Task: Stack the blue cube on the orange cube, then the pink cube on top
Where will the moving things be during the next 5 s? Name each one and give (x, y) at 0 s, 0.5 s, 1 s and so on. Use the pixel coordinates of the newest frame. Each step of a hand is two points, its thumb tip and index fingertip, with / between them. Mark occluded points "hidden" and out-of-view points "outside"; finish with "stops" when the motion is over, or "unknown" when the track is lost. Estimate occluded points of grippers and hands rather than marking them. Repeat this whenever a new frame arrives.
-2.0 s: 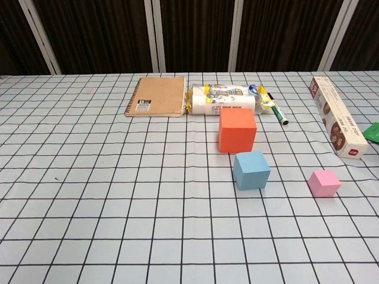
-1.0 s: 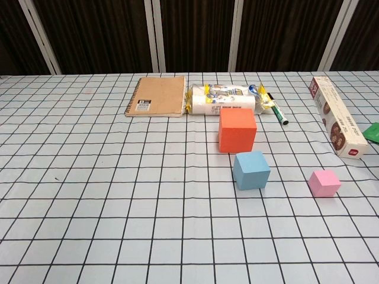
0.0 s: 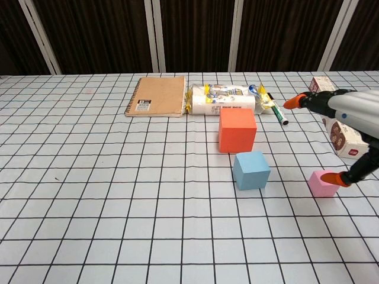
blue cube: (251, 170) (251, 170) (251, 170) (251, 170) (251, 170) (253, 173) (255, 164) (264, 128) (237, 101) (214, 91) (220, 99)
robot hand with orange fingertips: (322, 177)/(284, 106) (281, 178)/(248, 115) (273, 184)/(251, 143) (272, 182)/(253, 146) (264, 183)/(246, 149) (260, 181)/(246, 156) (262, 173)/(249, 147) (271, 137)/(256, 109) (242, 104)/(231, 82) (217, 92)/(210, 74) (223, 99)/(215, 82)

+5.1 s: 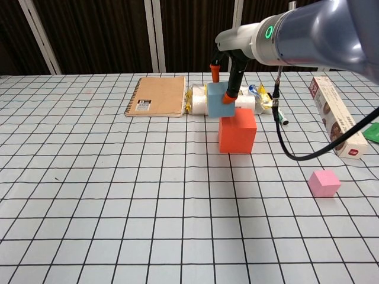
blue cube: (221, 100) (226, 101) (232, 103) (232, 105) (233, 104) (234, 105) (236, 106) (238, 106) stops
robot hand with orange fingertips: (224, 101)/(216, 83) (229, 102)/(221, 84) (235, 105)/(227, 87) (236, 106)/(228, 88) (236, 106)/(228, 88) (238, 106)/(230, 89) (240, 108)/(231, 91) (242, 107)/(233, 91) (244, 108)/(235, 91) (245, 109)/(234, 88) (249, 110)/(232, 79)

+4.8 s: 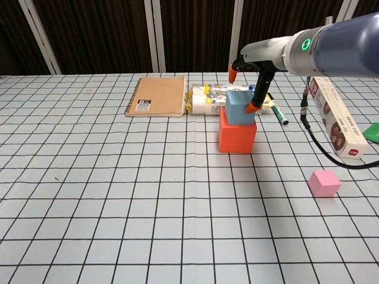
pink cube: (324, 183) (324, 183) (324, 183) (324, 183) (324, 183) (324, 183) (324, 183) (324, 183) (323, 183) (323, 183) (324, 173)
robot hand with orange fingertips: (246, 110)/(231, 82) (253, 111)/(233, 73) (315, 110)/(293, 68) (344, 152)/(314, 106) (356, 185)/(324, 141) (347, 194)/(321, 158) (340, 196)/(319, 166) (332, 188)/(317, 166) (329, 189)/(317, 169) (328, 189)/(319, 171) (328, 179)/(320, 162)

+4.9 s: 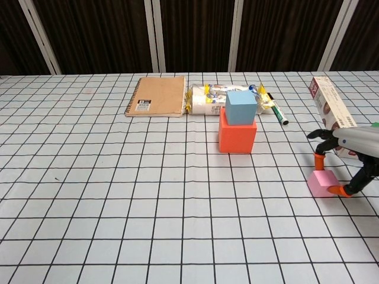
pink cube: (323, 183) (327, 133) (310, 92) (263, 78) (242, 81) (239, 86) (237, 87) (241, 86) (244, 87) stops
robot hand with orange fingertips: (327, 189)/(319, 172) (331, 138)/(324, 121) (313, 94)/(307, 80) (264, 78)/(260, 65) (243, 81)/(240, 69) (240, 87)/(237, 75) (238, 87)/(235, 75) (242, 86)/(239, 74) (245, 87)/(242, 75) stops

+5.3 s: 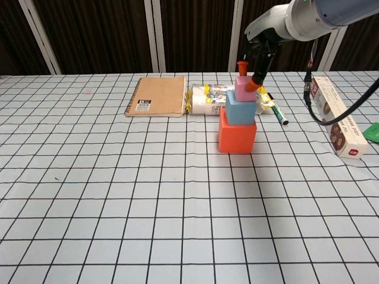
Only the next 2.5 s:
robot hand with orange fingertips: (247, 88)/(243, 77) (252, 91)/(240, 75) (274, 103)/(251, 74) (317, 98)/(284, 60) outside outside

